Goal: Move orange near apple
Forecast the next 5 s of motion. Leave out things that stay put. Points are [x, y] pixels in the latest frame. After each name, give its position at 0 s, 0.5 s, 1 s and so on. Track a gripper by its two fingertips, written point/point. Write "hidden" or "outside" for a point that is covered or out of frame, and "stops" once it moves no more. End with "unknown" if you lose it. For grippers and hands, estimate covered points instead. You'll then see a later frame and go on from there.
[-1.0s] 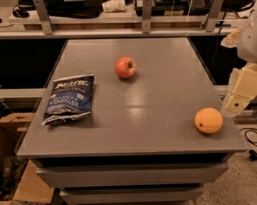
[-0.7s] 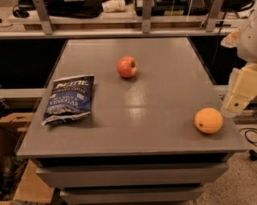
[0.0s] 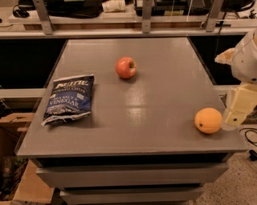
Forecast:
orange: [209, 121] [209, 121] [209, 121] [209, 119] [208, 113] [209, 108] [209, 109] [196, 101] [173, 88] [155, 79] [145, 71]
robot gripper: [226, 128]/[216, 60] [224, 133]/[210, 72] [221, 139]/[205, 85] [217, 138]/[202, 95] [212, 125]/[203, 101] [213, 121]/[204, 96] [213, 123]/[204, 97] [201, 114]/[192, 89] [179, 99]/[168, 76] [162, 88]/[149, 67] [152, 80]/[139, 60]

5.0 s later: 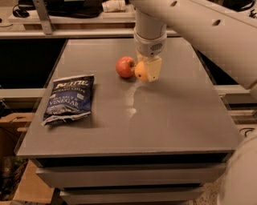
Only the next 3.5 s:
orange: [145, 71] [144, 70] [143, 68] [143, 68] [142, 67] [142, 66] [143, 67] [144, 69]
robot gripper: [152, 80]/[139, 60] [151, 79]/[139, 59] [150, 77]/[138, 59] [149, 76]/[138, 59] [148, 76]/[138, 58] [149, 76]/[137, 56] [152, 78]/[136, 50] [156, 80]/[135, 45]

